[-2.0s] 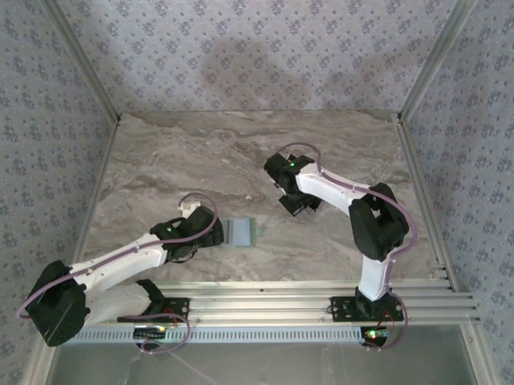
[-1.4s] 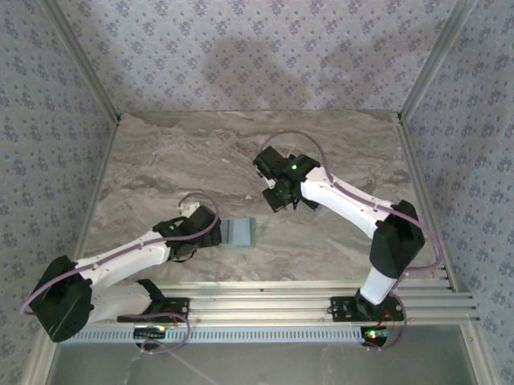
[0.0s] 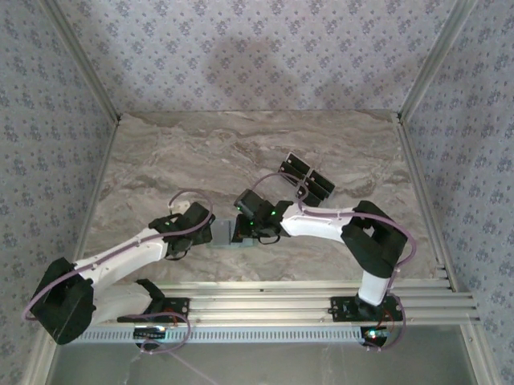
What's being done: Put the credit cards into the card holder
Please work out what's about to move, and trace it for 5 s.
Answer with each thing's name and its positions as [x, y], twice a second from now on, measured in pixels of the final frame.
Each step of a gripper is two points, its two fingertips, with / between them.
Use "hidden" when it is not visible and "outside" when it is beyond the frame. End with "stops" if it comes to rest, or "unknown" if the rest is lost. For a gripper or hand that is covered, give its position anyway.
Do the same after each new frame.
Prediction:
pale green card holder: [230, 233] [236, 232] [237, 231] [233, 231] [226, 230] [222, 231] stops
black credit card: [238, 229] [243, 227] [244, 225] [243, 226] [237, 224] [237, 223] [243, 223] [247, 224] [246, 224] [247, 226] [250, 230]
robot's left gripper: [172, 235]/[201, 229] [180, 234]/[209, 229] [194, 236]/[223, 233] [191, 240]/[219, 235] [181, 243]/[209, 237] [177, 245]/[205, 238] [176, 237]/[204, 230] [174, 240]/[201, 231] [189, 235]/[214, 225] stops
robot's right gripper: [243, 230]/[243, 230] [251, 225]/[251, 225] [247, 225]/[247, 225] [247, 228]/[248, 228] [241, 225]/[241, 225] [234, 225]/[234, 225] [250, 224]/[251, 224] [251, 225]/[251, 225] [251, 225]/[251, 225] [251, 227]/[251, 227] [254, 230]/[254, 230]

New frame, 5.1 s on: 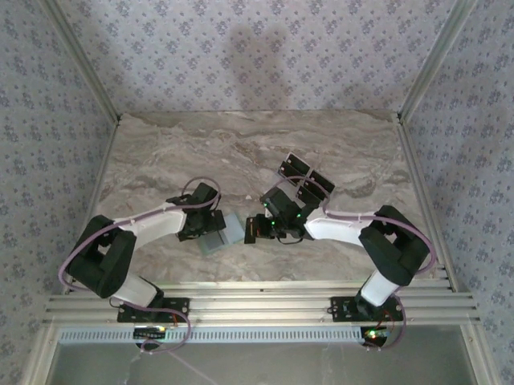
pale green card holder: [220, 233] [233, 224] [232, 224] [231, 224] [229, 223] stops
black credit card: [251, 230] [255, 230] [249, 226] [244, 221] [243, 222] [238, 218] [235, 218] stops
robot's left gripper: [192, 232]/[218, 223] [212, 203]/[236, 194] [203, 208]/[229, 201] [196, 217]/[223, 214] [188, 225]/[216, 221] [186, 229]/[213, 223] stops
robot's right gripper: [254, 231]/[255, 231] [258, 231]/[258, 231] [260, 221]/[260, 221] [247, 220]/[248, 220] [245, 223]/[246, 223] [242, 219]/[242, 219] [238, 219]/[238, 219] stops

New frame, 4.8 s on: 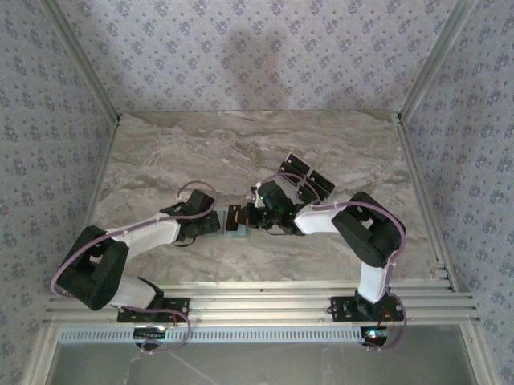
black credit card: [233, 218] [232, 218] [231, 218] [230, 219] [230, 220] [230, 221] [230, 222] [229, 223] [228, 223] stops
robot's right gripper: [237, 219]/[237, 219] [235, 220]/[235, 220] [234, 220]/[235, 220] [233, 219]/[233, 219] [235, 221]/[236, 222] [233, 222]/[234, 223] [235, 223]/[236, 223] [234, 224]/[234, 224] [231, 224]/[232, 224] [231, 224]/[231, 224] [223, 221]/[227, 224]

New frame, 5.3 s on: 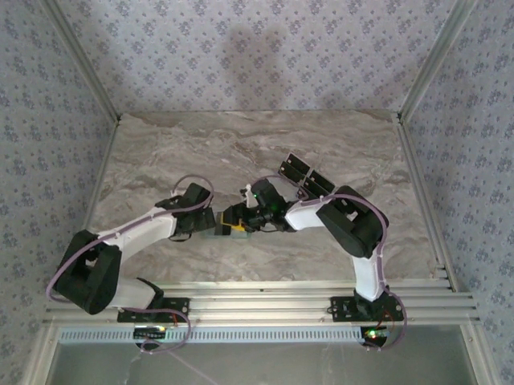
pale green card holder: [226, 225] [237, 226] [241, 226] [242, 226] [242, 226] [241, 226] [241, 226] [240, 226] [239, 226] [236, 227] [234, 228]
black credit card: [224, 224] [234, 226] [237, 226] [238, 226] [237, 226] [230, 227] [229, 227] [230, 226] [228, 226] [224, 228] [223, 229]
robot's left gripper: [178, 227]/[206, 220] [175, 227]/[203, 219] [181, 230]/[209, 223] [185, 233]/[212, 227] [185, 234]/[212, 228] [185, 234]/[212, 228] [184, 234]/[211, 228] [178, 236]/[206, 229] stops
robot's right gripper: [222, 221]/[231, 225] [231, 224]/[242, 227] [238, 223]/[250, 224] [245, 223]/[247, 223] [245, 224]/[246, 224] [238, 224]/[239, 224] [237, 220]/[238, 220] [240, 221]/[241, 221] [239, 223]/[240, 223] [235, 225]/[236, 224] [233, 225]/[234, 225]

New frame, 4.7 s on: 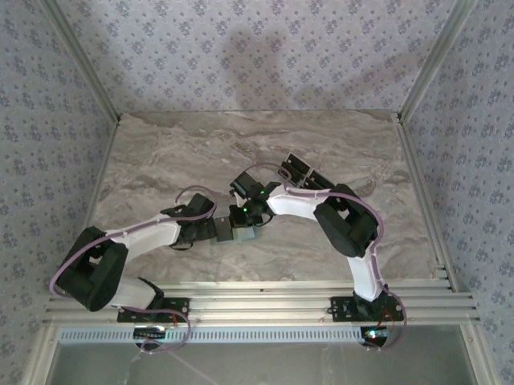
robot's left gripper: [179, 236]/[207, 230] [179, 236]/[207, 230] [177, 233]/[205, 227] [180, 231]/[208, 224] [191, 230]/[219, 225] [200, 233]/[227, 230] [208, 230]/[236, 229] [207, 230]/[235, 229] [203, 234]/[231, 232] stops
robot's right gripper: [233, 225]/[234, 225] [233, 225]/[234, 225] [236, 213]/[248, 212] [238, 217]/[250, 215] [234, 219]/[247, 218] [229, 219]/[241, 219] [229, 219]/[241, 219] [228, 219]/[241, 219] [232, 216]/[244, 217] [238, 219]/[251, 221] [234, 221]/[247, 223]

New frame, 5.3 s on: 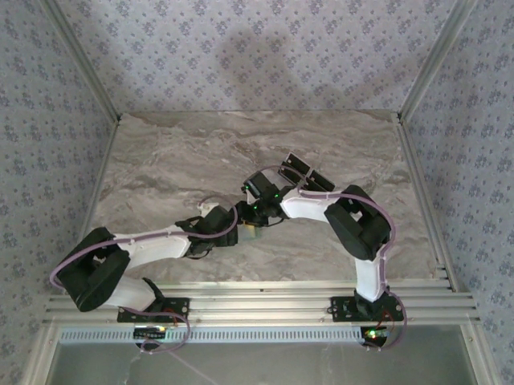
robot's left gripper: [203, 233]/[230, 232] [191, 232]/[219, 229] [182, 236]/[210, 231] [181, 238]/[209, 232] [185, 232]/[213, 226] [188, 233]/[216, 227] stops
robot's right gripper: [231, 221]/[243, 223] [220, 220]/[232, 222] [209, 225]/[222, 225] [221, 204]/[234, 204] [289, 188]/[301, 186] [304, 196]/[314, 192] [305, 200]/[315, 195] [304, 200]/[312, 196] [305, 199]/[311, 196] [305, 198]/[309, 196] [305, 196]/[305, 196]

